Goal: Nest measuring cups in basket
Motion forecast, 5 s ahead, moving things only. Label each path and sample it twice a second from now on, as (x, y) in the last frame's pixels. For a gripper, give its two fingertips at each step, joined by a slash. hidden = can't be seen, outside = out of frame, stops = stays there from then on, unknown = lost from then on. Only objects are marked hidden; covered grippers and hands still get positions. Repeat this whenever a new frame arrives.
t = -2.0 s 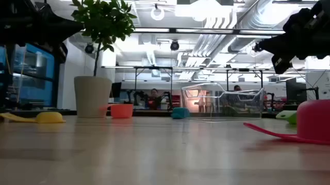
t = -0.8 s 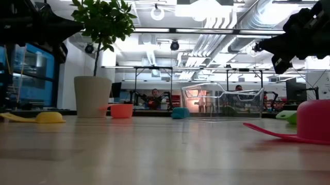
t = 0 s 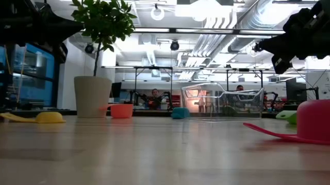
robot's left gripper: (84, 27)/(84, 27) (84, 27)/(84, 27) (87, 27)/(87, 27) (110, 40)/(111, 36) (126, 53)/(130, 48) (124, 46)/(125, 39) (124, 47)/(123, 39) (124, 49)/(124, 41) (124, 49)/(124, 41) (123, 53)/(123, 43) (123, 54)/(123, 45)
robot's right gripper: (259, 46)/(259, 46) (259, 46)/(259, 46) (259, 46)/(259, 46) (259, 46)/(259, 46) (259, 46)/(259, 46) (259, 46)/(259, 46) (255, 28)/(255, 28) (254, 22)/(254, 24) (255, 24)/(253, 38) (319, 73)/(327, 82) outside

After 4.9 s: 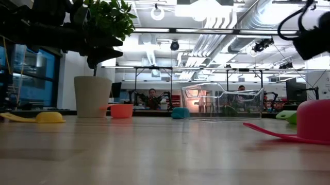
purple measuring cup: hidden hidden hidden hidden hidden hidden hidden hidden (216, 48) (185, 74) (171, 98)
robot's right gripper: outside outside outside outside outside outside outside (275, 6)/(275, 6) (217, 16)/(217, 16) (182, 37)/(182, 37) (163, 72)/(163, 72)

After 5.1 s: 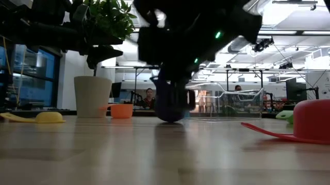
purple measuring cup: (169, 104) (159, 108) (156, 110) stops
robot's left gripper: (123, 53)/(123, 43) (123, 54)/(123, 44) (123, 56)/(122, 46) (123, 56)/(122, 46) (123, 56)/(122, 46) (122, 57)/(123, 48) (122, 59)/(122, 49) stops
robot's right gripper: (160, 77)/(160, 77) (144, 94)/(144, 94) (175, 96)/(174, 86) (242, 88)/(244, 77) (229, 50)/(233, 58) (220, 42)/(223, 52) (230, 49)/(227, 64) (257, 91)/(239, 102) (266, 128)/(247, 130) (257, 136)/(240, 132) (258, 136)/(244, 131)

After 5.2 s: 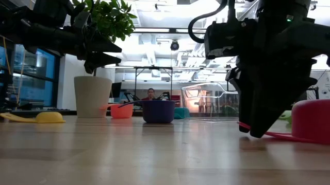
pink-red measuring cup: (311, 123) (305, 111) (279, 73) (245, 35) (235, 13) (229, 0) (228, 0) (226, 1) (219, 6) (214, 10) (211, 10)
robot's left gripper: (121, 61)/(122, 51) (121, 61)/(122, 51) (121, 61)/(122, 51) (122, 58)/(122, 49) (123, 49)/(121, 39) (123, 45)/(120, 34) (123, 45)/(120, 34) (124, 39)/(121, 27) (166, 29)/(163, 16) (193, 39)/(195, 26) (195, 29)/(196, 18)
robot's right gripper: (253, 135)/(244, 131) (256, 126)/(248, 124) (233, 68)/(229, 70) outside outside outside outside outside outside outside outside

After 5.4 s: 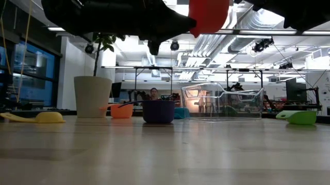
pink-red measuring cup: (208, 10) (203, 30) (121, 70) (63, 97) (45, 110) (46, 110) (38, 112) stops
robot's left gripper: (195, 25)/(196, 25) (191, 42)/(191, 41) (115, 77)/(115, 77) (53, 98)/(53, 98) (55, 102)/(55, 102) (61, 100)/(57, 100) (103, 75)/(98, 75) (129, 96)/(133, 97) (129, 101)/(136, 104) (127, 106)/(134, 108) (129, 106)/(130, 106)
robot's right gripper: outside outside outside outside outside/(201, 0) stops

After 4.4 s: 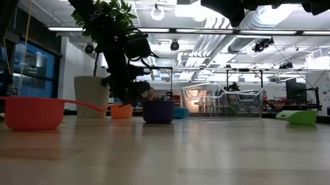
orange measuring cup: (120, 110) (118, 110) (125, 92) (132, 73) (140, 61) (151, 77) (153, 89) (153, 97) (153, 102) (153, 107) (153, 107)
robot's left gripper: (128, 104)/(135, 107) (127, 108)/(129, 109) (143, 78)/(143, 78) (144, 50)/(144, 50) (151, 52)/(151, 52) (159, 77)/(159, 77) (158, 83)/(158, 83) (157, 97)/(157, 97) (155, 93)/(154, 95) (136, 78)/(134, 78) (126, 95)/(126, 95)

